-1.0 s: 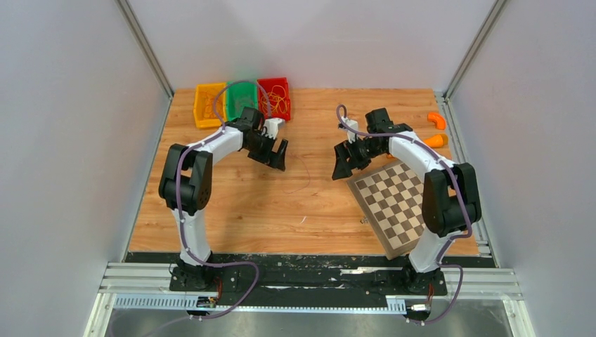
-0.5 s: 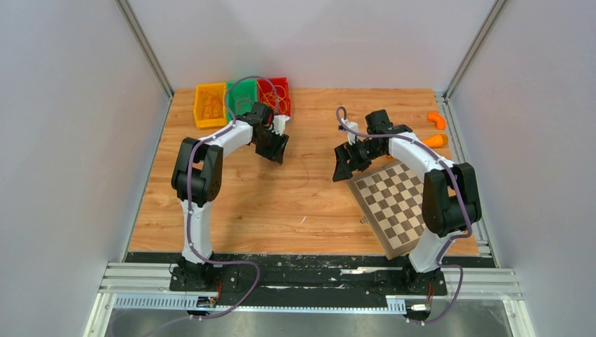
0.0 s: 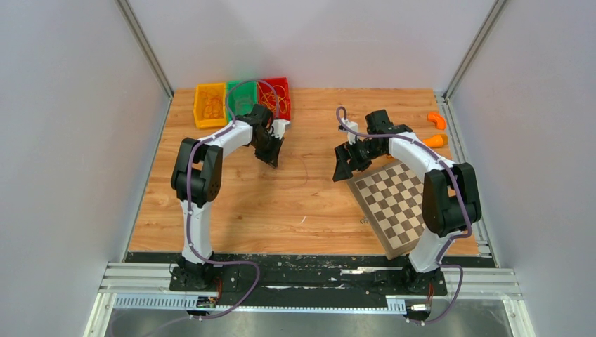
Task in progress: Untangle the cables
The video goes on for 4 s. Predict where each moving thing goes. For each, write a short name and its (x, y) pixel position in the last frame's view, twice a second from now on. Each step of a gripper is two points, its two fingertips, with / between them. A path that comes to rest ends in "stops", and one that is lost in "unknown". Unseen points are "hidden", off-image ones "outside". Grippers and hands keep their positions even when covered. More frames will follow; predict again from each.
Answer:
thin dark red cable: (292, 170) (260, 120) (231, 51) (241, 97) (243, 104) stops
robot's left gripper: (277, 167)/(277, 167) (264, 101)/(264, 101) (224, 23)/(224, 23) (233, 63)/(233, 63) (243, 91)/(243, 91) (236, 92)/(252, 95) (229, 71)/(249, 76) (222, 82)/(243, 87) (216, 129)/(237, 131)
robot's right gripper: (333, 180)/(346, 171) (333, 176)/(346, 168) (331, 172)/(344, 164) (331, 172)/(344, 164) (332, 173)/(346, 165) (332, 174)/(345, 166) (331, 173)/(344, 166) (335, 138)/(351, 128) (373, 140)/(395, 135)

